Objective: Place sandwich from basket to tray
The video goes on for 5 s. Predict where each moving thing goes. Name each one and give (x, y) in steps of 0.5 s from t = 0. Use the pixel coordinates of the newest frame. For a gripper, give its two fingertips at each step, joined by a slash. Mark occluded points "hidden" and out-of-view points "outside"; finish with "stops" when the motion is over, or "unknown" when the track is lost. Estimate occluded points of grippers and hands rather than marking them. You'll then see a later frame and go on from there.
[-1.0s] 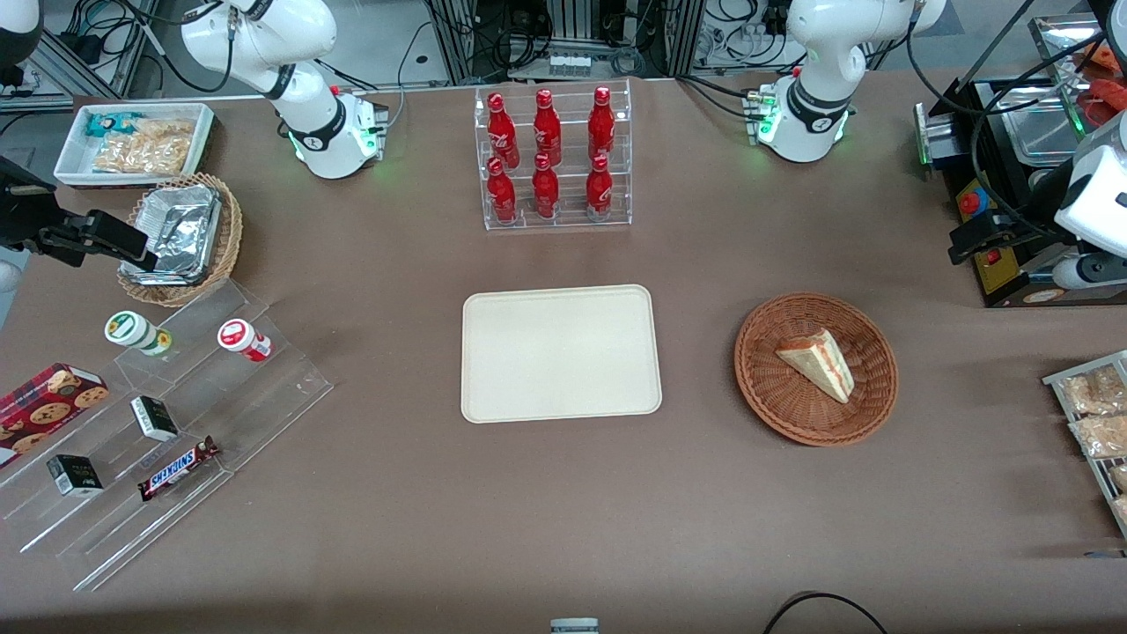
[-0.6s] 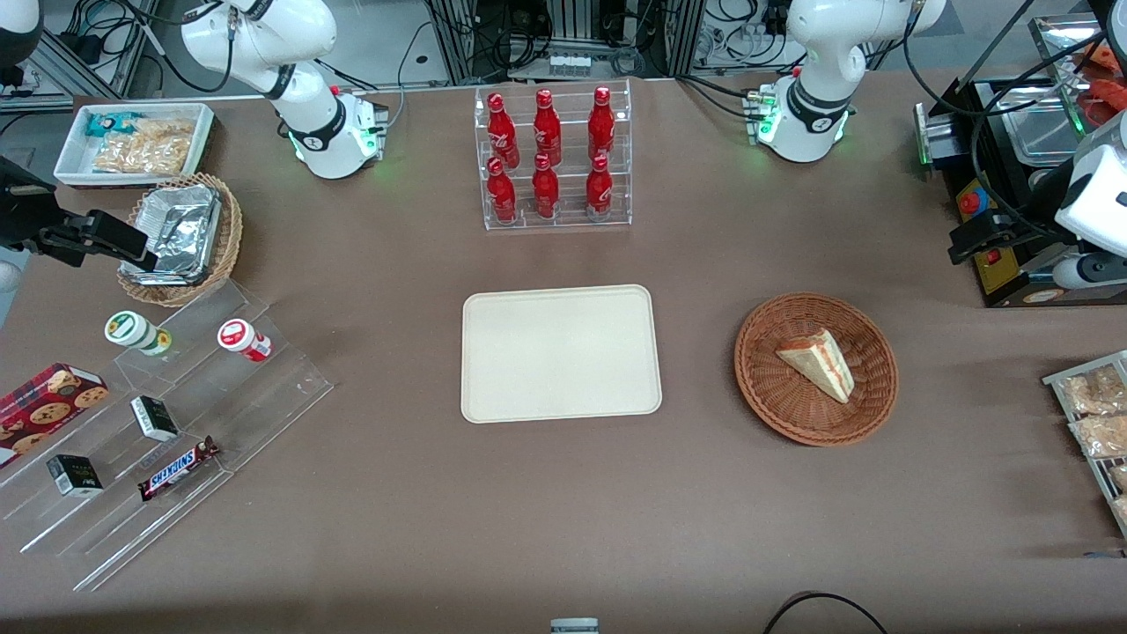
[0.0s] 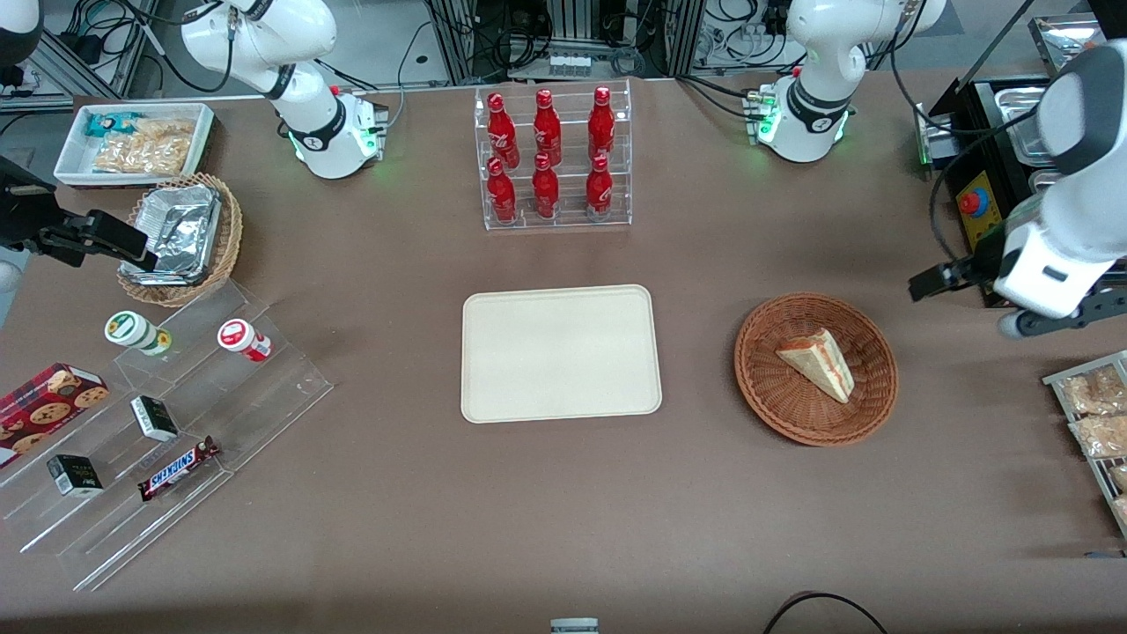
triangular sandwich: (817, 363) (817, 363) (817, 363) (817, 363) (819, 365) (822, 369) (824, 355) (742, 340) (644, 340) (578, 352) (564, 356)
gripper: (916, 294)/(976, 278) (862, 343)/(898, 308) (824, 351)/(852, 315) (812, 363)/(837, 326) (804, 365)/(828, 330) (812, 361)/(819, 349) (833, 341)/(838, 335) (732, 312)/(740, 308) (633, 304)/(642, 302) (578, 322)/(586, 322) (561, 333)/(569, 333)

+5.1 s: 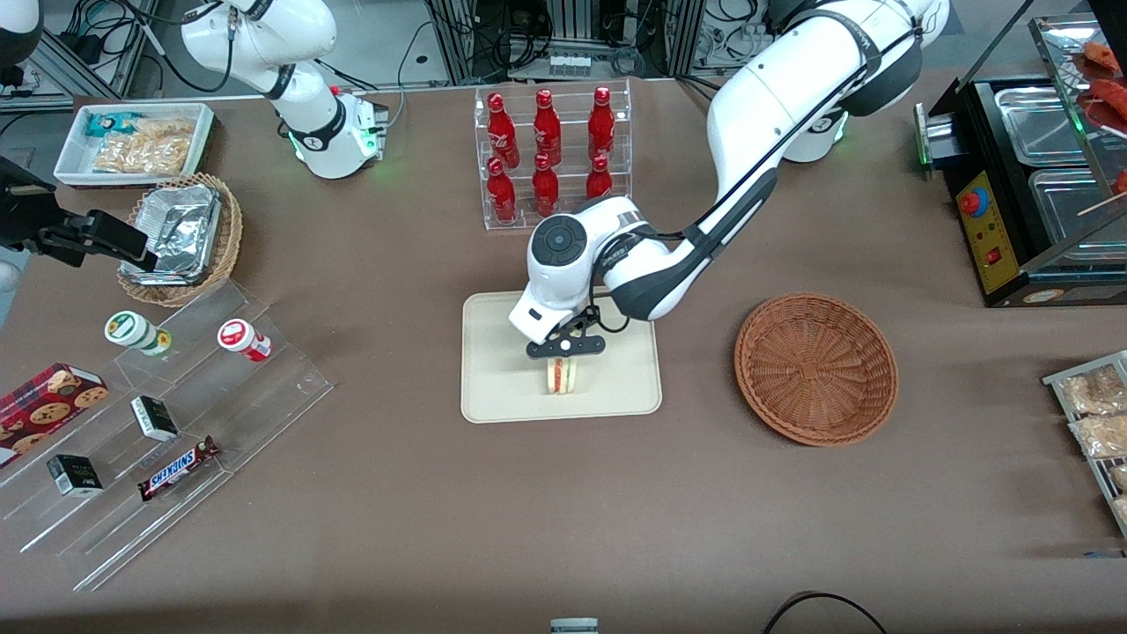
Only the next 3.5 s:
gripper: (558, 335)/(565, 334) (545, 334)/(567, 331) (556, 341)/(606, 327) (690, 332)/(742, 299) (807, 300)/(867, 270) (898, 247)/(966, 229) (960, 232)/(1030, 220) (959, 274)/(1034, 267)

